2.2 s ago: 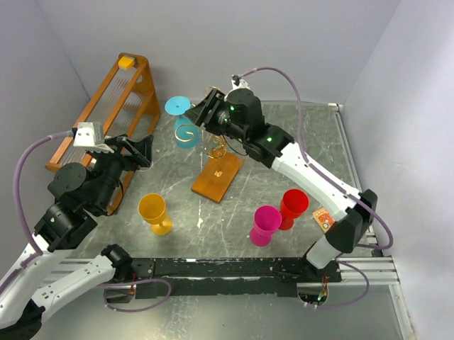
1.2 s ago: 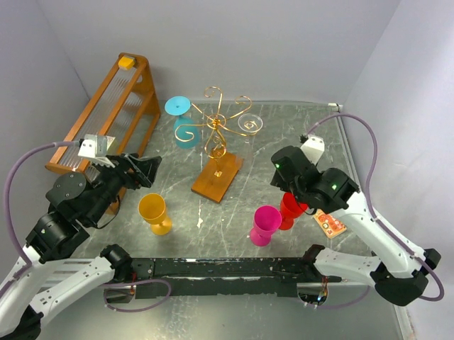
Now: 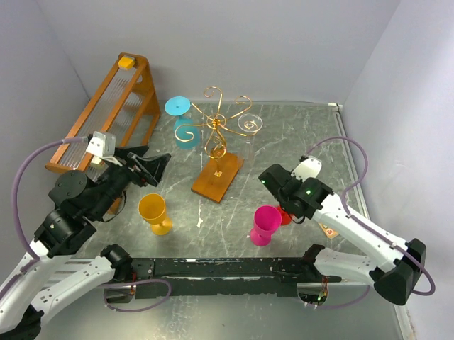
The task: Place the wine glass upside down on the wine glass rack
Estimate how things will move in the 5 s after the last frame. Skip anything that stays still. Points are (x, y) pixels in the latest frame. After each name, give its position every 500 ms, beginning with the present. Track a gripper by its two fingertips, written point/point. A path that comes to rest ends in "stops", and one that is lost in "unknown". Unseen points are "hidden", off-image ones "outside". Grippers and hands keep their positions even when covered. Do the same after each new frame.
red wine glass: (292, 208) (304, 179) (306, 125) (269, 105) (236, 97) (212, 102) (200, 108) (203, 111) (203, 115) (194, 144) (186, 170)
robot's left gripper: (148, 146)/(169, 154) (165, 136)/(183, 145) (191, 128)/(203, 135) (200, 119)/(207, 122) (199, 113)/(203, 113) (190, 107)/(190, 102) (184, 97)/(184, 92) (183, 90)/(183, 90) (183, 93)/(183, 93) (183, 117)/(183, 117) (190, 156)/(190, 156)
robot's right gripper: (286, 191)/(287, 192) (309, 168)/(310, 168) (313, 121)/(314, 122) (288, 98)/(289, 98) (256, 98)/(257, 98) (230, 101)/(230, 101) (223, 111)/(223, 111) (222, 122)/(222, 122) (222, 130)/(226, 129) (230, 141)/(240, 139) (239, 149)/(250, 147)

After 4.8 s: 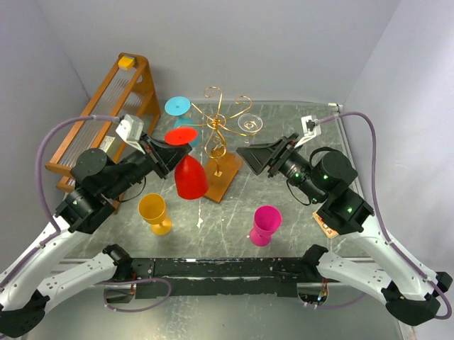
red wine glass: (188, 166) (182, 178) (184, 171) (185, 170) (187, 170) (187, 168) (189, 166) (193, 157) (197, 151) (196, 145) (192, 142)
robot's left gripper: (189, 145)/(189, 145) (185, 160)/(185, 160) (187, 154)/(187, 154) (189, 155)/(189, 155) (191, 156)/(191, 156) (192, 156)/(193, 157) (177, 153)/(195, 167) (155, 159)/(175, 172) (147, 166)/(168, 178) stops
robot's right gripper: (238, 147)/(249, 145) (238, 152)/(249, 150) (213, 144)/(223, 144) (201, 145)/(207, 149) (197, 143)/(201, 148) (197, 146)/(198, 147) (196, 143)/(197, 144) (201, 136)/(202, 137) (199, 129)/(199, 130) (202, 123)/(203, 124) (193, 123)/(193, 124)

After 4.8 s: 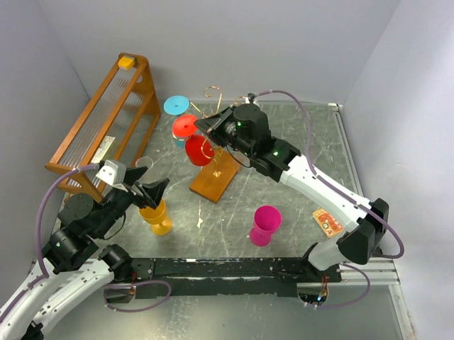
red wine glass: (194, 142) (186, 143) (186, 146) (189, 149) (186, 151) stops
robot's left gripper: (147, 167)/(167, 177) (147, 167)/(168, 178) (146, 167)/(167, 177) (146, 167)/(167, 177) (146, 167)/(167, 177) (156, 170)/(176, 179) (154, 172)/(173, 179) (150, 174)/(169, 180) (144, 176)/(163, 181) stops
robot's right gripper: (196, 123)/(196, 124) (186, 124)/(187, 125) (185, 128)/(186, 129) (190, 132)/(191, 133) (195, 129)/(203, 135) (211, 131)/(223, 135) (248, 153)/(263, 153) (261, 192)/(277, 193) (272, 200)/(287, 202) (274, 209)/(285, 211) (277, 214)/(281, 215)

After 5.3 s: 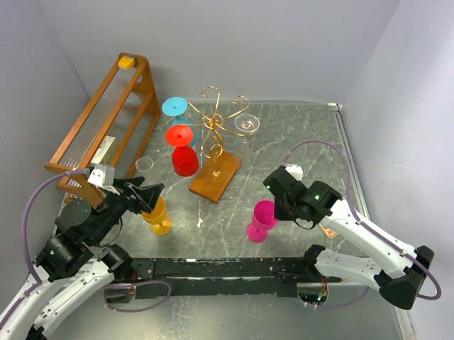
pink wine glass: (263, 220) (265, 190) (275, 162) (234, 138) (210, 118) (193, 119) (185, 126) (170, 133) (169, 137) (157, 140) (162, 153)
robot's left gripper: (144, 177)/(162, 183) (148, 168)/(166, 177) (166, 150)/(178, 165) (166, 136)/(172, 147) (165, 126)/(165, 128) (158, 119)/(156, 118) (149, 114)/(147, 115) (147, 109)/(146, 111) (146, 112)/(146, 112) (139, 111)/(139, 111) (160, 134)/(160, 134)
robot's right gripper: (278, 214)/(279, 214) (282, 187)/(283, 187) (299, 161)/(300, 161) (260, 136)/(261, 136) (237, 118)/(238, 118) (219, 120)/(220, 120) (207, 130)/(207, 130) (192, 141)/(192, 140) (190, 142)/(190, 142) (204, 155)/(210, 148) (221, 159)/(232, 148)

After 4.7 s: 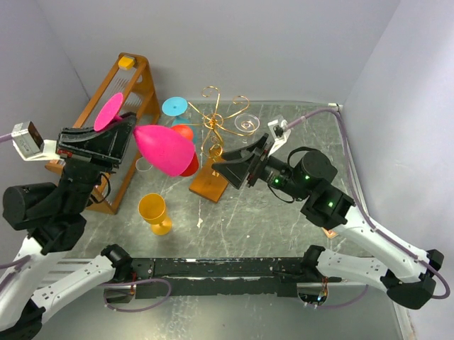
pink wine glass: (152, 142) (169, 161) (180, 172) (180, 174) (180, 173) (181, 174) (185, 172) (196, 167) (215, 160) (231, 154) (224, 146)
robot's left gripper: (135, 114)/(135, 114) (174, 146)/(174, 146) (188, 162)/(188, 162) (188, 164)/(188, 164) (188, 164)/(188, 164) (189, 164)/(189, 164) (192, 166)/(192, 166) (187, 160)/(196, 181) (176, 163)/(187, 184) (164, 157)/(180, 175) (157, 158)/(174, 173)
robot's right gripper: (213, 164)/(222, 154) (219, 152)/(229, 142) (204, 160)/(209, 155) (196, 157)/(198, 157) (197, 158)/(200, 158) (197, 158)/(200, 158) (192, 163)/(193, 163) (203, 165)/(203, 166) (221, 163)/(222, 164) (233, 147)/(234, 148) (224, 140)/(225, 141)

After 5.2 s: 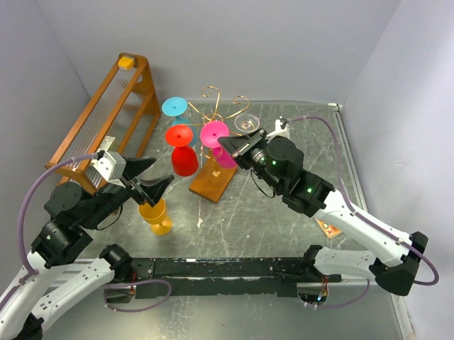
pink wine glass: (221, 144) (209, 150) (209, 154) (217, 155) (222, 158) (218, 163) stops
yellow wine glass: (155, 213) (155, 213) (155, 213) (155, 213) (155, 213) (155, 213) (155, 213) (155, 213) (156, 213) (158, 210) (169, 204)
robot's left gripper: (156, 159)/(173, 175) (155, 159)/(172, 175) (153, 159)/(171, 174) (152, 159)/(170, 174) (152, 161)/(170, 175) (152, 169)/(170, 176) (147, 187)/(163, 188) (150, 200)/(166, 199) (157, 206)/(169, 205) (167, 203)/(167, 203) (168, 199)/(168, 199)
robot's right gripper: (219, 139)/(220, 140) (209, 145)/(209, 145) (209, 149)/(209, 150) (217, 149)/(218, 150) (222, 151)/(222, 152) (227, 151)/(230, 155) (233, 156)/(241, 164) (247, 157)/(258, 162) (256, 155)/(267, 158) stops

